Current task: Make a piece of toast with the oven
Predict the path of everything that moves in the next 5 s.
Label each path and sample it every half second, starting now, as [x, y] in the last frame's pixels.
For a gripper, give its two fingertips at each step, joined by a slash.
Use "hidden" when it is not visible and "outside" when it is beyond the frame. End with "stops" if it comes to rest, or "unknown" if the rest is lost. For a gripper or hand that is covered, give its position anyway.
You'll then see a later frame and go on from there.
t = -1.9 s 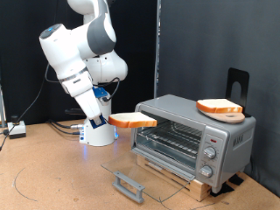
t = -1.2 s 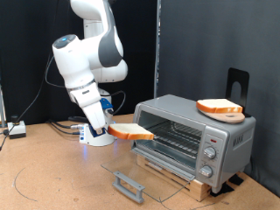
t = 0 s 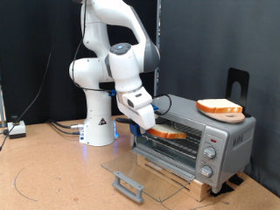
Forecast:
slice of bread: [166, 132] [161, 133] [159, 135] [160, 134] [168, 131] [174, 130] [174, 132] stops
black spatula with blue grip block: [141, 129] [133, 130] [126, 130] [124, 129] [135, 126] [144, 124] [132, 128] [112, 128] [117, 118] [129, 102] [141, 94]
gripper: [141, 132]/[136, 127] [135, 133]/[129, 129] [126, 134]/[120, 129] [122, 134]/[115, 129] [136, 129]/[129, 125] [146, 127]/[139, 123] [134, 133]/[127, 129] [114, 132]/[109, 128] [113, 128]/[109, 124] [130, 105]/[126, 103] [138, 97]/[134, 95]

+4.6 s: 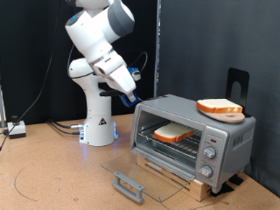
black spatula with blue grip block: [132, 98] [143, 93] [158, 87] [165, 89] [169, 92] [174, 96] [175, 98] stops
gripper: [132, 101]/[128, 99] [143, 95]/[138, 93] [162, 89]/[154, 86] [173, 87]/[165, 85] [174, 97]/[167, 94] [177, 99]/[170, 97] [180, 98]/[170, 95] [185, 92]/[170, 89] [186, 76]/[170, 76] [172, 81]/[159, 81] [148, 88]/[137, 86]

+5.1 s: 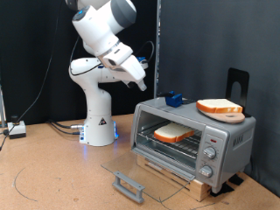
gripper: [143, 89]/[132, 87] [129, 98]/[119, 95] [123, 101]/[119, 89] [122, 101]/[124, 85] [119, 99]/[126, 79] [107, 110]/[116, 87] [102, 117]/[111, 93] [91, 129]/[101, 105] [87, 137]/[95, 112] [89, 148]/[97, 125] [92, 154]/[100, 131]

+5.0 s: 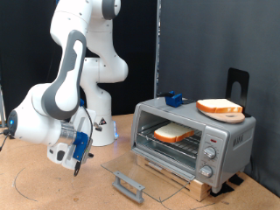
glass oven door with grey handle: [146, 176] [146, 176] [146, 176] [146, 176] [146, 176] [148, 168] [153, 156] [159, 146] [165, 139] stops
gripper: [92, 154]/[100, 131] [92, 167]/[101, 145] [93, 181]/[103, 159] [103, 174]/[111, 152] [109, 168]/[115, 147] [114, 156]/[116, 134] [121, 142]/[121, 119] [129, 133]/[129, 111] [140, 123]/[139, 102] [139, 118]/[141, 97] [119, 129]/[126, 108]

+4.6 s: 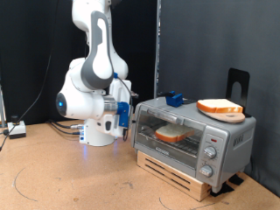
gripper: [135, 120]/[138, 98] [119, 129]/[125, 108] [125, 126]/[129, 104] [132, 137]/[137, 113] [141, 138]/[144, 113] [150, 147]/[154, 122] [163, 155]/[166, 129] [172, 164]/[175, 138] [178, 176]/[180, 149] [180, 189]/[182, 163] [185, 193]/[188, 167]

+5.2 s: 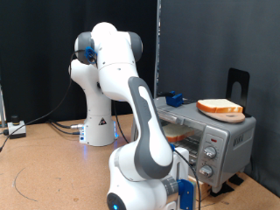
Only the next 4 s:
gripper: [191, 191]/[193, 165] [200, 187]/[202, 162] [203, 182]/[204, 165] [204, 173]/[204, 170] [204, 173]/[204, 170] [204, 173]/[203, 170] [202, 172]/[201, 168] [193, 173]/[190, 153] [174, 172]/[172, 144]

